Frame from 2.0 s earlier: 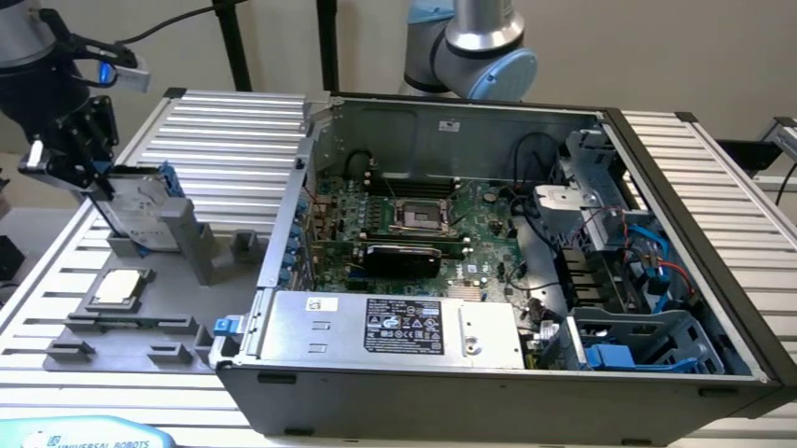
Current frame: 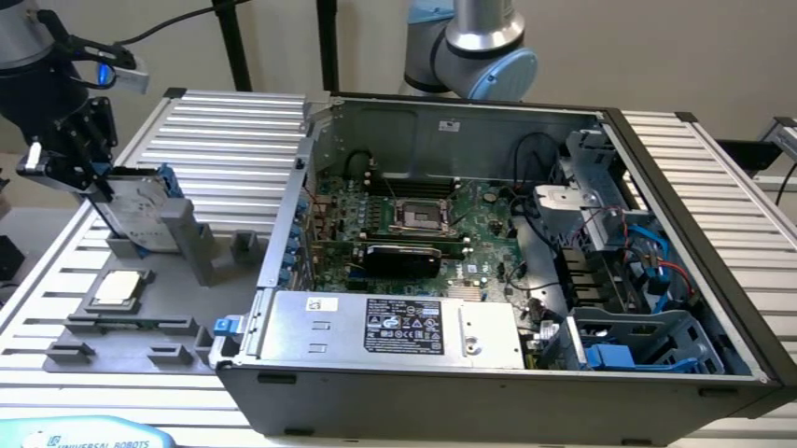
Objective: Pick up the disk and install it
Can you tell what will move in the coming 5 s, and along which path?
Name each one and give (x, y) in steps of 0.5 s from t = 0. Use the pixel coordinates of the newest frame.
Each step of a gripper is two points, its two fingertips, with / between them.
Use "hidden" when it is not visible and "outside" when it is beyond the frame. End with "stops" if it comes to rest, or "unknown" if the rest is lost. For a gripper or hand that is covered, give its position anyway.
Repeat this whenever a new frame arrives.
hard disk in blue caddy: (148, 213) (146, 209) (143, 204) (138, 197) (133, 186) (127, 172) (122, 157) (117, 140) (112, 124) (115, 106) (128, 90)
black two-finger gripper: (105, 200)/(110, 192) (102, 198)/(107, 189) (98, 192)/(103, 183) (93, 184)/(98, 175) (87, 173)/(92, 164) (78, 159)/(83, 150) (70, 142)/(75, 133) (63, 124)/(68, 115) (55, 106)/(61, 97) (59, 87)/(65, 79) (72, 69)/(78, 61)

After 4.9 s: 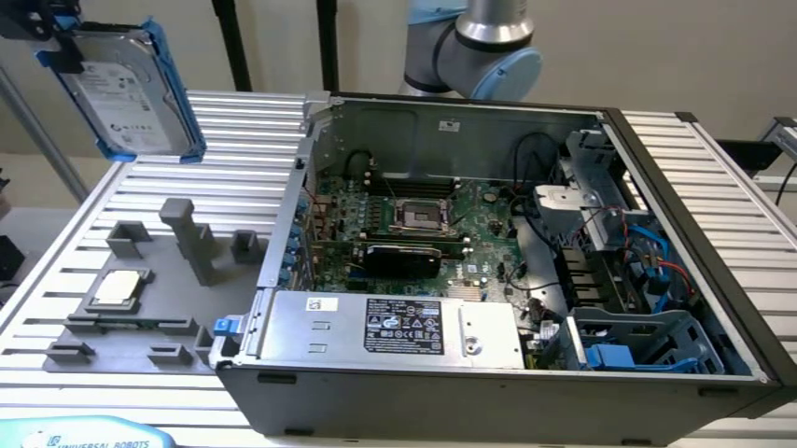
hard disk in blue caddy: (124, 93) (141, 77) (159, 63) (179, 57) (199, 55) (222, 57) (245, 59) (267, 63) (289, 68) (315, 74) (342, 80)
black two-finger gripper: (68, 72)/(75, 65) (86, 56)/(91, 48) (104, 42)/(109, 35) (126, 35)/(131, 28) (148, 32)/(152, 25) (172, 33)/(175, 25) (196, 36)/(199, 28) (220, 39)/(224, 32) (246, 43)/(248, 36) (273, 49)/(274, 41) (300, 55)/(301, 46)

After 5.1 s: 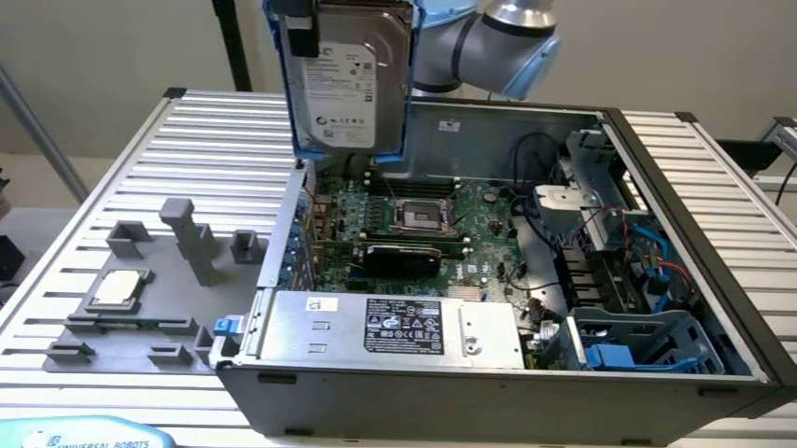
hard disk in blue caddy: (347, 82) (369, 88) (389, 95) (412, 103) (436, 112) (460, 121) (486, 131) (516, 143) (544, 154) (576, 166) (606, 178)
black two-finger gripper: (305, 56)/(306, 47) (327, 64)/(328, 55) (347, 71)/(347, 62) (370, 79)/(370, 70) (395, 89)/(395, 80) (421, 99)/(420, 89) (448, 109)/(446, 99) (478, 121)/(475, 111) (509, 133)/(506, 123) (542, 146)/(538, 136) (574, 161)/(569, 151)

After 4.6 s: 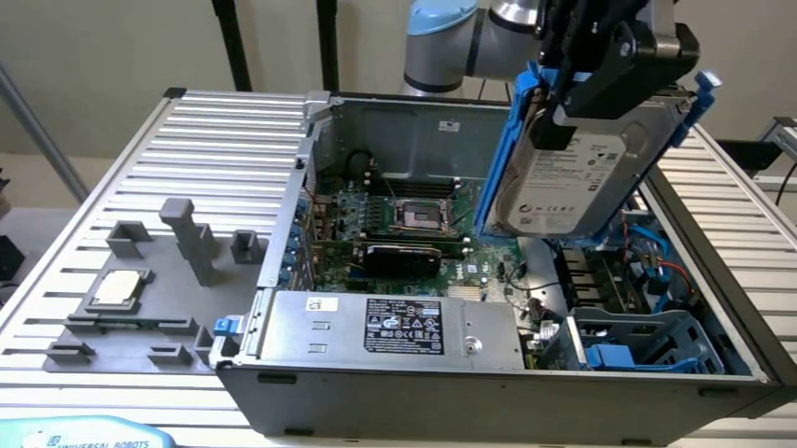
hard disk in blue caddy: (583, 168) (612, 180) (638, 192) (671, 208) (698, 222) (721, 233) (741, 243) (741, 243) (741, 243) (738, 245) (733, 253)
black two-finger gripper: (549, 149)/(544, 139) (580, 163)/(575, 153) (609, 177)/(603, 166) (648, 194)/(640, 183) (679, 209)/(670, 198) (705, 221)/(696, 210) (727, 231)/(719, 219) (727, 231)/(719, 219) (727, 231)/(719, 219) (726, 235)/(717, 222) (721, 242)/(712, 230)

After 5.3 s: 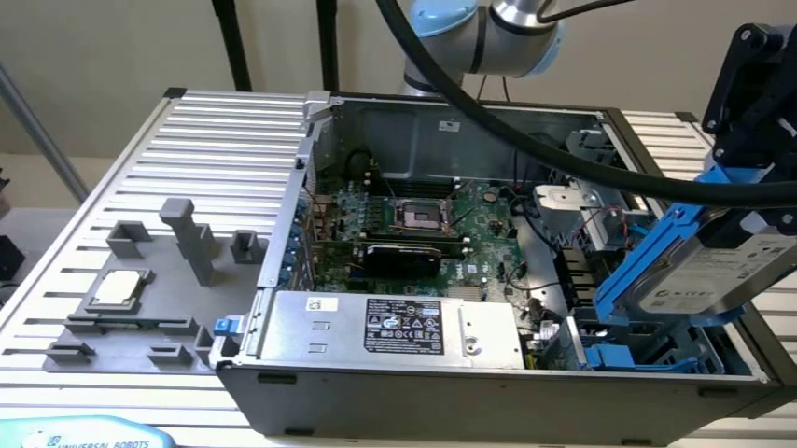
hard disk in blue caddy: (730, 258) (724, 262) (717, 267) (710, 272) (705, 277) (702, 279) (703, 281) (702, 284) (700, 286) (695, 288) (691, 290)
black two-finger gripper: (717, 246)/(709, 234) (711, 252)/(702, 239) (704, 257)/(695, 245) (696, 262)/(688, 250) (691, 268)/(683, 255) (689, 270)/(681, 258) (690, 273)/(682, 260) (688, 275)/(681, 262) (686, 276)/(679, 264) (681, 278)/(673, 265) (675, 280)/(668, 267)

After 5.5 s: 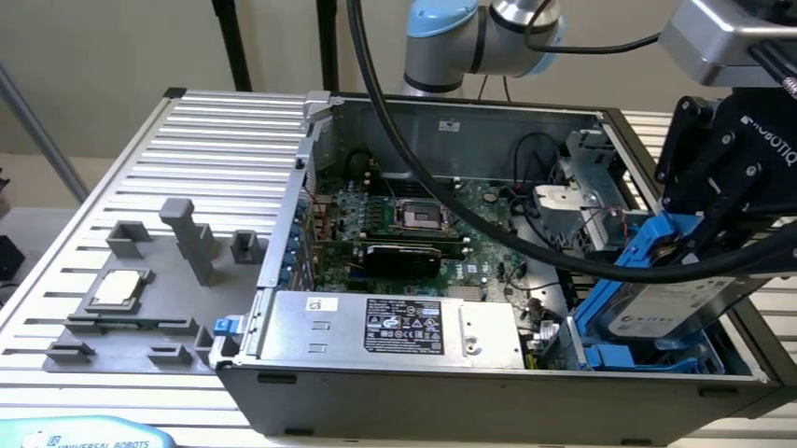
hard disk in blue caddy: (686, 291) (681, 295) (676, 300) (670, 306) (665, 312) (660, 317) (656, 321) (651, 326) (645, 335) (636, 351) (630, 361)
black two-finger gripper: (670, 281)/(663, 269) (665, 286)/(657, 274) (659, 292)/(651, 279) (652, 297)/(645, 285) (645, 304)/(639, 291) (640, 308)/(633, 296) (635, 313)/(628, 300) (629, 317)/(623, 305) (627, 322)/(619, 305) (629, 327)/(618, 299) (630, 330)/(616, 295)

